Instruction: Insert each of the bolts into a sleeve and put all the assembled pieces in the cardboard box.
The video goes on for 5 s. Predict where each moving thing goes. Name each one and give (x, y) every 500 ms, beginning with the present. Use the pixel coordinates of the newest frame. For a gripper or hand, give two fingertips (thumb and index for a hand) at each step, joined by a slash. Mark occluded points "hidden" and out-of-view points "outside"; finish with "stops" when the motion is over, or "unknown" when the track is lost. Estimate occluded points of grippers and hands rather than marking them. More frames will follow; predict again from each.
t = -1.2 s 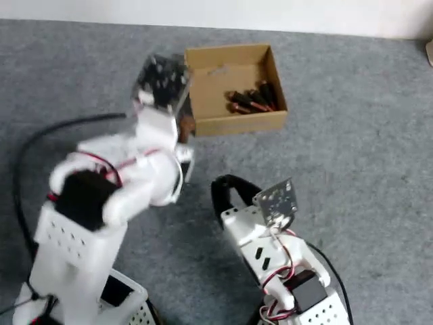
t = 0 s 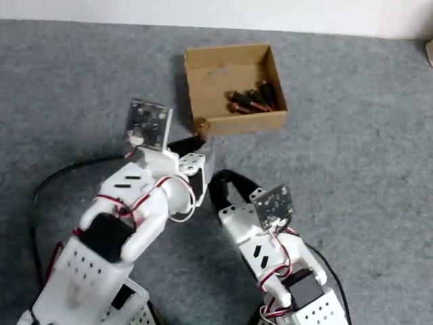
copper bolt: (202, 133) (211, 139) (219, 147) (221, 162) (222, 169) (222, 175) (225, 172) (239, 133) (253, 94) hidden hidden
left gripper: (202, 139)/(211, 138) (211, 144)/(220, 143) (218, 151)/(228, 151) (216, 164)/(225, 164) (197, 155)/(205, 157) (178, 147)/(184, 150) (162, 139)/(167, 143) (159, 138)/(164, 138) (156, 137)/(161, 134) stops
right gripper: (214, 179)/(224, 172) (217, 177)/(227, 171) (219, 176)/(229, 170) (217, 177)/(228, 172) (217, 179)/(228, 173) (216, 180)/(228, 174) (219, 174)/(231, 168) (235, 137)/(247, 132) (252, 101)/(262, 96) (271, 88)/(282, 87) (271, 91)/(281, 90)
hand on the right: outside outside outside outside outside outside outside outside outside (311, 320)/(355, 294) (288, 319)/(342, 289)

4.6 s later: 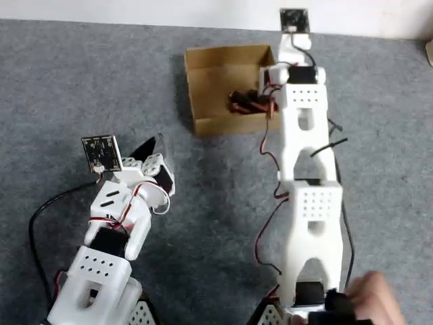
cardboard box: (235, 90) (235, 90) (242, 91) (247, 92) stops
left gripper: (155, 137)/(160, 133) (155, 137)/(160, 133) (155, 137)/(160, 133) (155, 137)/(160, 133) (155, 136)/(160, 133) (145, 150)/(151, 148) (121, 187)/(128, 187) (123, 208)/(129, 210) (126, 217)/(132, 219) stops
right gripper: (276, 88)/(287, 87) (269, 92)/(280, 91) (269, 87)/(290, 85) (274, 79)/(311, 77) (291, 99)/(369, 109) (297, 132)/(397, 147) (288, 172)/(371, 179) (279, 190)/(352, 194) (279, 213)/(346, 216) (283, 225)/(350, 230) (285, 225)/(352, 232)
hand on the right: (296, 320)/(349, 288) (286, 318)/(340, 290) outside outside outside outside outside outside outside outside outside

